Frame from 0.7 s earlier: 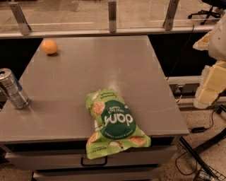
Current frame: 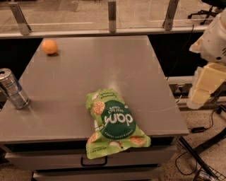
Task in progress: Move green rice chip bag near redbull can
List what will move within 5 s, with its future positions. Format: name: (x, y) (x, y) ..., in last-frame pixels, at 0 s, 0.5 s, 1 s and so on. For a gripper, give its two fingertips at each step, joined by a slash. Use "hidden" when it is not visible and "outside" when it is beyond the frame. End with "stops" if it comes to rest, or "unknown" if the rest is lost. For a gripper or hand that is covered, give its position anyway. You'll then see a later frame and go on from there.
green rice chip bag: (116, 125) (116, 125) (116, 125) (116, 125) (116, 125) (116, 125) (116, 125) (116, 125) (115, 126) (113, 122) (109, 111)
robot gripper with tan fingers: (193, 106)/(191, 49) (165, 106)/(172, 56) (146, 110)/(157, 62) (130, 117)/(143, 68) (115, 123)/(129, 74) (105, 126)/(119, 78) (100, 128)/(113, 82) (98, 129)/(109, 87) (100, 125)/(107, 99) (101, 116)/(104, 106) (99, 107)/(102, 99)

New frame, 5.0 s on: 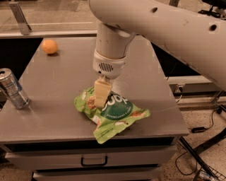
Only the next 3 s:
green rice chip bag: (109, 111) (98, 104) (86, 100) (77, 96) (72, 95) (69, 95) (65, 95)
robot gripper with tan fingers: (99, 107)/(102, 99) (88, 100)/(90, 92) (77, 97)/(79, 88) (68, 92)/(70, 84) (63, 91)/(65, 84) (59, 92)/(61, 84) (55, 92)/(57, 85)

